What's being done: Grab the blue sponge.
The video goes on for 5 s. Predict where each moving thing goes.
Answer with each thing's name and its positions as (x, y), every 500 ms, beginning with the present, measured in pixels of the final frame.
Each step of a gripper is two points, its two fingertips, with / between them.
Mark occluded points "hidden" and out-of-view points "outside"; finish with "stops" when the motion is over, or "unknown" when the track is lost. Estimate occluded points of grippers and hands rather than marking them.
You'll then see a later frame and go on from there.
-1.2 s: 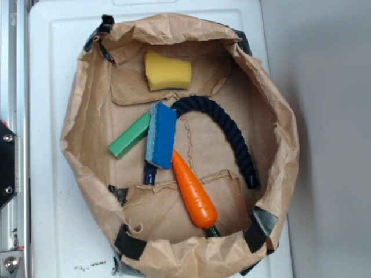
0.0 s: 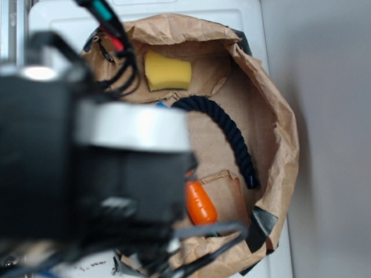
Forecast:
blue sponge: (161, 136) (161, 136) (161, 136) (161, 136) (161, 136) hidden (164, 138) (164, 143) (165, 147) stops
orange toy carrot: (196, 195) (196, 195) (196, 195) (196, 195) (196, 195) (190, 199) (185, 203) (193, 202) (201, 200) stops
black robot gripper: (96, 165)/(157, 223) (113, 144)/(170, 199) (131, 124)/(183, 175) (144, 109)/(193, 157) (142, 120)/(187, 162) (141, 128)/(181, 166) (139, 131)/(176, 168) (132, 123)/(169, 160) (128, 106)/(167, 145) (135, 110)/(175, 151) (146, 121)/(187, 164)

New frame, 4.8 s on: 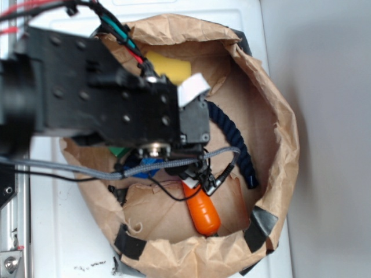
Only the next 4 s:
blue sponge: (165, 147) (165, 147) (165, 147) hidden hidden hidden hidden hidden (147, 164)
black robot gripper: (141, 119)/(182, 163) (152, 124)/(192, 163) (150, 126)/(191, 161) (149, 129)/(189, 160) (150, 129)/(190, 160) (157, 137)/(180, 158) (160, 144)/(180, 161) (152, 148)/(173, 166) (139, 152)/(162, 173)

